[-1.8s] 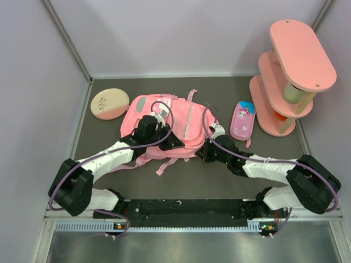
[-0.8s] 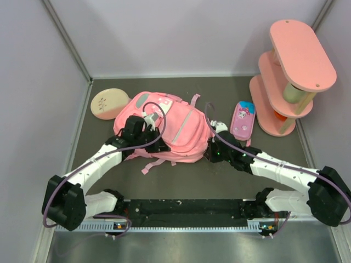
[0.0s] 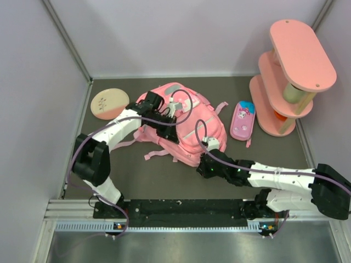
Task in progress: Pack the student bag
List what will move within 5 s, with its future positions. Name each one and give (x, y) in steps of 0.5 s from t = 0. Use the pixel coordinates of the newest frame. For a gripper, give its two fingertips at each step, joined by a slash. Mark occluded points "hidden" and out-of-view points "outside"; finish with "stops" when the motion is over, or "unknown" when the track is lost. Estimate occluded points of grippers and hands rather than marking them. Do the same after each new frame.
robot's left gripper: (178, 142)/(178, 142) (155, 145)/(168, 144) (166, 154)/(176, 145) (173, 150)/(179, 143) (174, 144)/(174, 144) (162, 140)/(162, 140) (153, 146)/(160, 141) (160, 160)/(167, 152) (170, 154)/(172, 151) (164, 146)/(164, 146) (154, 143)/(154, 142)
robot's right gripper: (197, 170)/(197, 170) (195, 170)/(195, 169) (194, 169)/(195, 169) (195, 167)/(195, 167) (195, 167)/(195, 167) (197, 163)/(197, 163) (194, 163)/(194, 163) (193, 163)/(194, 163) (194, 164)/(194, 164) (192, 162)/(192, 162) (191, 159)/(191, 158)

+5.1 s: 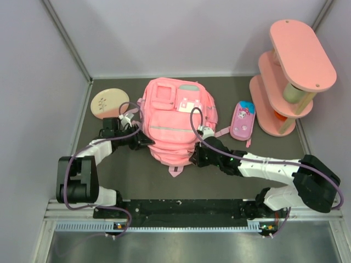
pink backpack: (178, 120) (178, 122) (179, 124) (180, 125) (175, 124) (172, 123) (175, 125) (175, 125) (175, 125) (174, 123) (171, 126)
robot's left gripper: (152, 144)/(154, 142) (151, 146)/(159, 141) (160, 158)/(168, 151) (168, 158)/(168, 158) (150, 150)/(150, 150) (143, 151)/(147, 147) (148, 152)/(156, 145) (148, 165)/(157, 156) (160, 168)/(171, 157) (157, 159)/(157, 158) (149, 162)/(149, 162)
robot's right gripper: (191, 159)/(191, 159) (192, 161)/(192, 161) (184, 171)/(184, 171) (184, 171)/(185, 171) (194, 158)/(194, 158) (201, 157)/(201, 157) (201, 157)/(201, 157) (201, 157)/(201, 157) (201, 158)/(201, 158) (201, 156)/(201, 156) (206, 149)/(206, 149)

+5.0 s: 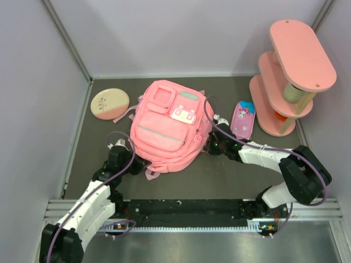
robot's left gripper: (149, 162)/(149, 162) (149, 162)/(149, 162) (149, 163)/(149, 162) (151, 162)/(151, 162) (152, 161)/(152, 160) (150, 159)/(156, 156) (140, 151)/(153, 147) (137, 146)/(152, 142) (141, 151)/(155, 147) (142, 154)/(155, 151) (138, 158)/(151, 153)
robot's right gripper: (206, 149)/(206, 149) (208, 145)/(208, 145) (210, 141)/(222, 144) (202, 138)/(213, 142) (196, 121)/(205, 126) (196, 111)/(206, 118) (198, 107)/(210, 113) (206, 131)/(217, 135) (206, 131)/(213, 132) (202, 128)/(212, 123) (203, 131)/(212, 123)

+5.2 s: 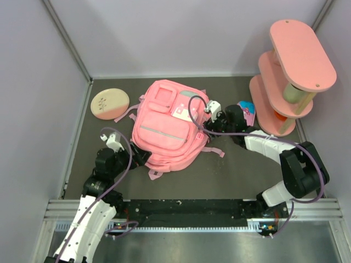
robot's left gripper: (137, 157)/(150, 152) (138, 157)/(151, 153) (140, 158)/(153, 154) (141, 158)/(153, 153) (141, 158)/(153, 153) (134, 159)/(148, 153) (136, 162)/(149, 156) (141, 162)/(152, 156) (146, 159)/(147, 158) (146, 155)/(147, 154) (140, 158)/(149, 153)
robot's right gripper: (204, 131)/(211, 122) (199, 128)/(202, 122) (199, 129)/(201, 124) (199, 130)/(200, 127) (199, 131)/(199, 130) (199, 129)/(199, 129) (196, 134)/(196, 134) (202, 136)/(202, 136) (191, 156)/(191, 156) (183, 161)/(183, 161) (171, 165)/(180, 159)

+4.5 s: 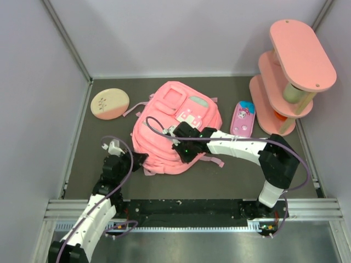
robot's left gripper: (146, 155)/(147, 154) (139, 158)/(149, 153) (135, 147)/(145, 143) (161, 163)/(174, 162) (177, 160)/(190, 159) (181, 163)/(192, 162) (178, 163)/(185, 163) (181, 162)/(181, 162) (182, 162)/(182, 162) (184, 161)/(184, 161) (180, 158)/(180, 158)
robot's right gripper: (182, 161)/(182, 161) (171, 164)/(180, 158) (195, 133)/(208, 132) (206, 131)/(216, 135) (204, 138)/(212, 143) (203, 137)/(211, 142) (203, 137)/(211, 141) (203, 137)/(211, 141) (199, 140)/(207, 144) (193, 140)/(198, 142) (197, 135)/(197, 135)

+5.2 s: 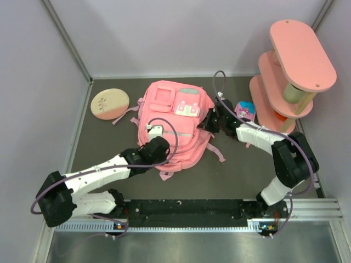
robot's left gripper: (165, 156)/(165, 156) (169, 157)/(169, 157) (170, 157)/(170, 157) (169, 157)/(169, 157) (156, 151)/(156, 151) (147, 143)/(147, 143) (145, 134)/(163, 139) (167, 136)/(181, 150) (172, 134)/(172, 134) stops
robot's right gripper: (199, 126)/(200, 126) (204, 125)/(212, 128) (182, 148)/(189, 151) (184, 149)/(184, 149) (197, 136)/(197, 136) (196, 132)/(196, 132) (195, 130)/(195, 130) (190, 123)/(190, 123) (190, 122)/(190, 122) (201, 115)/(213, 120) (241, 122)/(256, 132)

